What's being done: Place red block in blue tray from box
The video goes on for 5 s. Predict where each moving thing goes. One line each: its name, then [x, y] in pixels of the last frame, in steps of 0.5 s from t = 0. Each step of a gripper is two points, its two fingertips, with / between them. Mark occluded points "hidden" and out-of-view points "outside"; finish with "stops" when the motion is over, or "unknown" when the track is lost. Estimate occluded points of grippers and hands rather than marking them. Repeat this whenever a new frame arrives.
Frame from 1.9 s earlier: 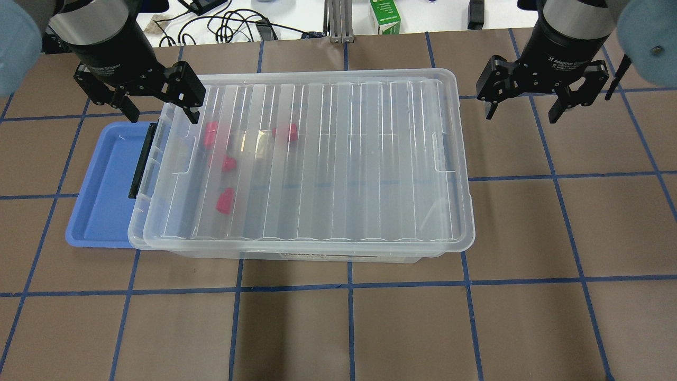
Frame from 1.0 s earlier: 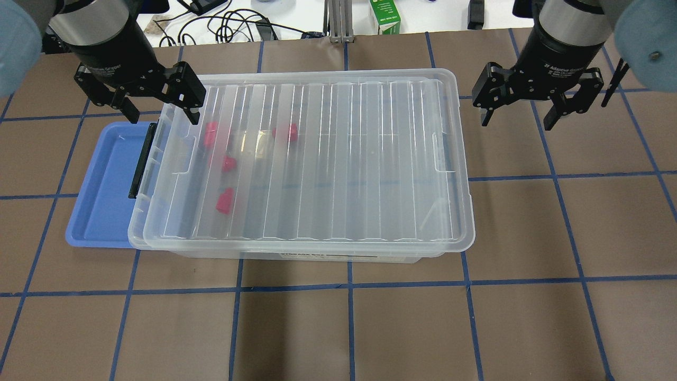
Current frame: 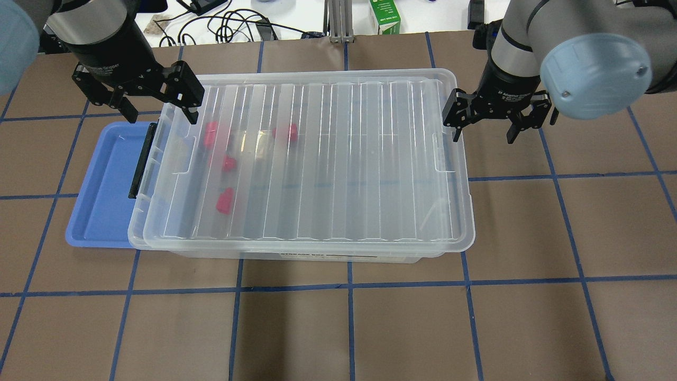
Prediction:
clear plastic box lid: [310, 160] [310, 160] [310, 160] [312, 160] [313, 160] [325, 159] [351, 158] [376, 158] [390, 157] [399, 157] [403, 157]
robot's right gripper: [457, 138]/[507, 139] [454, 150]/[502, 151] [452, 152]/[500, 153] [452, 152]/[498, 153] [453, 149]/[499, 150] [463, 145]/[508, 145] [491, 141]/[537, 139] [513, 140]/[560, 135] [529, 137]/[575, 132] [539, 136]/[584, 130] [543, 128]/[591, 122]

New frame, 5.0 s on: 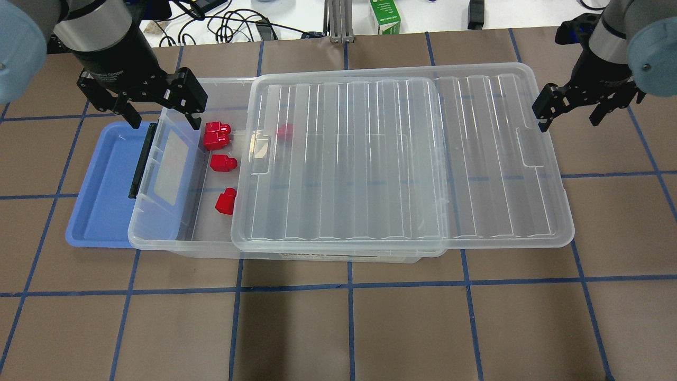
red block: [225, 201] [225, 201] [225, 201] [225, 201] [225, 201] [225, 201] [225, 201] [225, 201] [223, 202] [219, 193] [198, 162]
robot's left gripper: [141, 125]/[196, 125] [164, 140]/[212, 141] [182, 168]/[223, 171] [190, 181]/[229, 183] [195, 185]/[233, 188] [197, 189]/[235, 191] [200, 196]/[236, 198] [203, 202]/[239, 203] [210, 204]/[235, 205] [214, 197]/[228, 198] [195, 164]/[210, 164]
robot's right gripper: [544, 128]/[591, 122] [557, 114]/[611, 110] [559, 118]/[615, 115] [562, 120]/[620, 117] [565, 118]/[623, 115] [567, 119]/[626, 116] [569, 119]/[628, 116] [569, 118]/[629, 115] [569, 118]/[628, 115] [570, 115]/[629, 112] [571, 111]/[631, 108]

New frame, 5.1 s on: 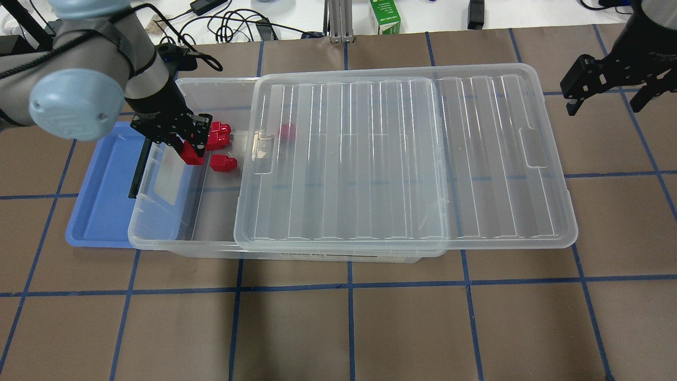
red block: [191, 151] [148, 142] [92, 152] [110, 169] [121, 179] [125, 183] stops
robot's left gripper: [186, 154]/[202, 154] [140, 141]/[158, 141] [85, 155]/[100, 155] [105, 172]/[119, 172] [114, 182]/[128, 181] [87, 170]/[124, 169] [75, 136]/[120, 135] [114, 121]/[166, 124] [138, 130]/[191, 131] [145, 128]/[199, 129] [139, 127]/[194, 126]
robot's right gripper: [571, 111]/[630, 108] [571, 112]/[630, 108] [570, 112]/[630, 108] [569, 111]/[628, 108] [570, 111]/[630, 107] [571, 111]/[631, 107] [573, 114]/[633, 110] [574, 117]/[630, 114] [574, 124]/[626, 124] [568, 137]/[618, 137] [558, 141]/[607, 141]

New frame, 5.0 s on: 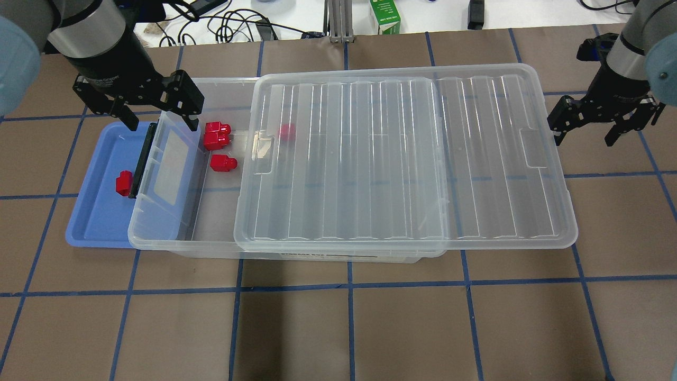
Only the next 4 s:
clear plastic box lid: [406, 158] [383, 158] [360, 159] [337, 160] [318, 161] [308, 162] stops
robot's right gripper: [558, 141]/[607, 141] [536, 140]/[585, 138] [507, 138]/[555, 136] [487, 141]/[535, 139] [475, 145]/[522, 141] [465, 148]/[512, 143] [467, 136]/[515, 131] [477, 102]/[531, 98] [477, 91]/[535, 89]

